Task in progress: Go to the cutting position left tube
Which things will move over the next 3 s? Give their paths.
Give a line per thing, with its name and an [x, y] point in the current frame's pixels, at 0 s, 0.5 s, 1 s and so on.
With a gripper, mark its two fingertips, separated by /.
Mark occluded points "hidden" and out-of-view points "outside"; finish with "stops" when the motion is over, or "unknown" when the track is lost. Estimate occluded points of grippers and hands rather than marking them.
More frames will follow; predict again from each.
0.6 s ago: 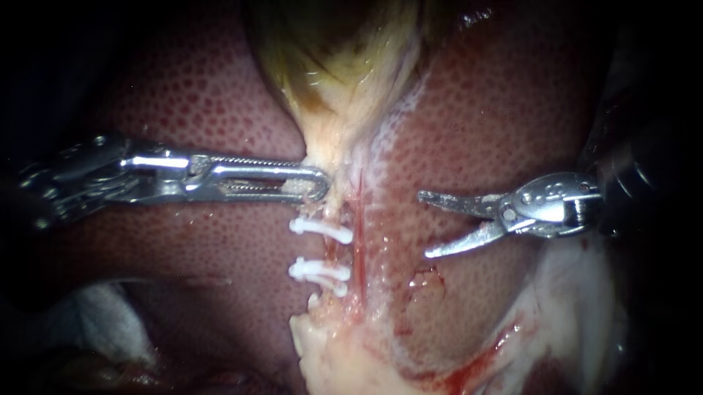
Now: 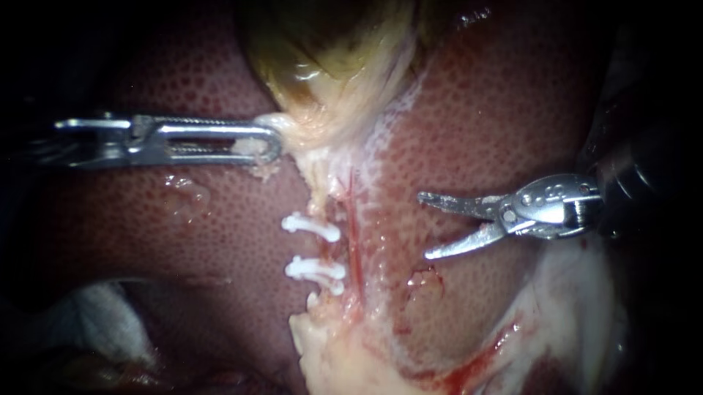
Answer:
pale duct with white clips: [321, 241] [313, 241] [305, 240] [303, 241] stops
left gripper: [280, 143]/[277, 150] [266, 134]/[263, 142] [253, 126]/[249, 134] [254, 128]/[251, 135] [256, 129]/[252, 137] [258, 131]/[255, 139] [260, 133]/[257, 140]
right gripper: [418, 197]/[426, 256] [375, 211]/[378, 266] [332, 225]/[331, 276] [302, 226]/[297, 274] [272, 227]/[263, 272] [262, 228]/[253, 272] [259, 228]/[252, 273]

